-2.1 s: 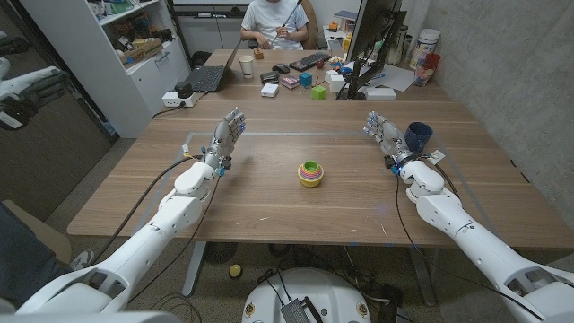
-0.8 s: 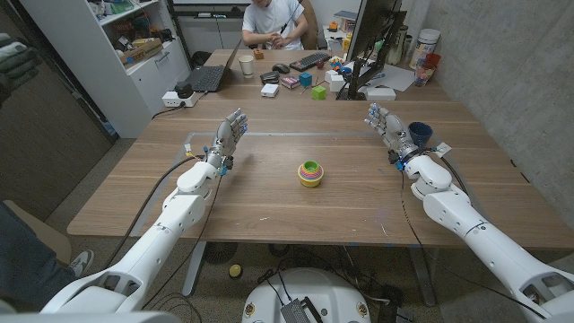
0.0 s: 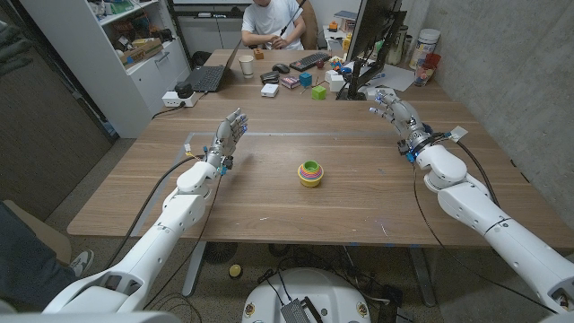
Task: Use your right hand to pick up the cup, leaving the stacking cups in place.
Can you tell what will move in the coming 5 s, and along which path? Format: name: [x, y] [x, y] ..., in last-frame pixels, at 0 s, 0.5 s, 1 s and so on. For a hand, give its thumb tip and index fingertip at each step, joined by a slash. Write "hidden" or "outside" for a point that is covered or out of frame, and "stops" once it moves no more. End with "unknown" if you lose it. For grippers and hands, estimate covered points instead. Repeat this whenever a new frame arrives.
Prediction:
right robot hand: [370, 109]/[376, 92] [381, 102]/[384, 83] [388, 95]/[392, 80] [394, 88]/[401, 77] [397, 88]/[406, 77] [397, 92]/[409, 79] [403, 100]/[412, 82] [409, 108]/[416, 86] [411, 110]/[419, 88] [411, 113]/[419, 92] [409, 118]/[416, 98]
operator's gloved hand: [7, 25]/[21, 31] [9, 18]/[30, 34] [10, 18]/[30, 31] [10, 17]/[31, 27] [22, 34]/[34, 26] [41, 61]/[39, 27] [50, 69]/[49, 33] [56, 71]/[60, 40] [62, 78]/[69, 47] [66, 85]/[75, 55] [64, 90]/[76, 61]

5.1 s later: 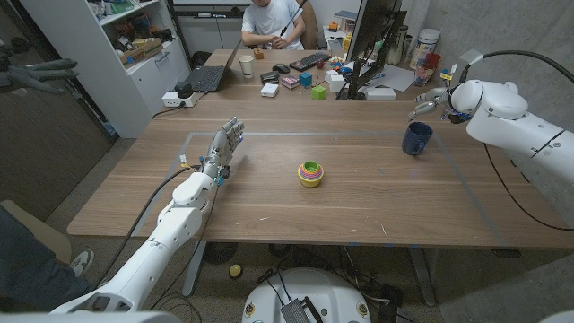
right robot hand: [408, 119]/[415, 100] [403, 124]/[410, 105] [399, 127]/[408, 108] [400, 132]/[408, 114] [399, 136]/[407, 117] [399, 138]/[408, 121] [401, 140]/[409, 124] [403, 141]/[410, 126] stops
operator's gloved hand: [64, 92]/[76, 63] [69, 95]/[81, 67] [75, 100]/[87, 75] [80, 106]/[94, 82] [86, 112]/[101, 87] [89, 116]/[105, 93] [90, 119]/[109, 97] [90, 120]/[111, 100] [85, 123]/[108, 103] [80, 125]/[105, 106] [74, 127]/[97, 111]

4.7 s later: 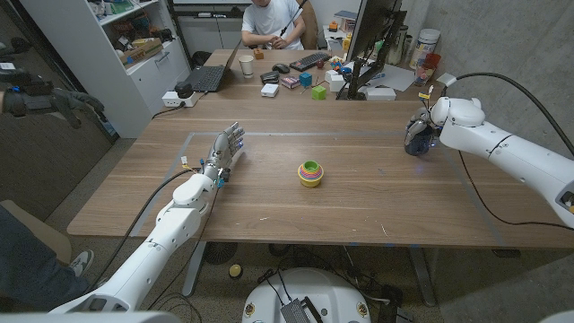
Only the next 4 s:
dark blue mug: [419, 138] [419, 139] [417, 140] [417, 138] [418, 137] [420, 132] [422, 126] [421, 121] [421, 116]
right robot hand: [405, 144]/[409, 127] [405, 144]/[408, 129] [404, 145]/[406, 130] [404, 143]/[406, 129] [404, 141]/[407, 127] [407, 138]/[409, 122] [409, 131]/[410, 116] [408, 125]/[409, 110] [406, 119]/[408, 105]
operator's gloved hand: [78, 126]/[103, 108] [72, 127]/[93, 114] [68, 127]/[90, 111] [62, 123]/[83, 109] [55, 118]/[75, 105] [44, 107]/[63, 96] [34, 92]/[52, 83] [27, 88]/[46, 79] [21, 83]/[39, 75]

